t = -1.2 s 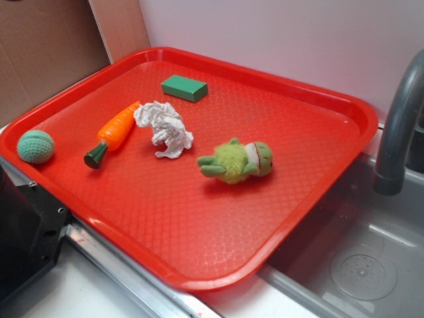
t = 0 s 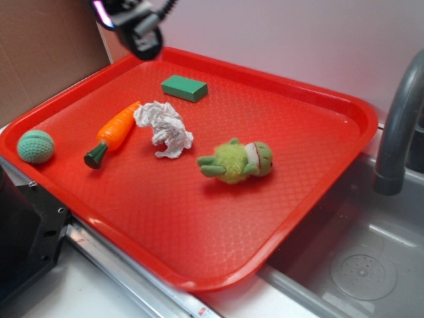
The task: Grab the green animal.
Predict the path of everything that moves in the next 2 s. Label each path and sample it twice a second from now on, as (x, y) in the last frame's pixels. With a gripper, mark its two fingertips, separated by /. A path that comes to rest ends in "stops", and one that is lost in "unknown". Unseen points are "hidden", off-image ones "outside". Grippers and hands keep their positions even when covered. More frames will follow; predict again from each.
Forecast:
green plush animal: (236, 161) (236, 161) (236, 161) (241, 160) (250, 158)
robot's right gripper: (124, 26)/(151, 45) (207, 69)/(240, 96) (227, 114)/(259, 145) (234, 153)/(262, 188) (239, 156)/(260, 179)

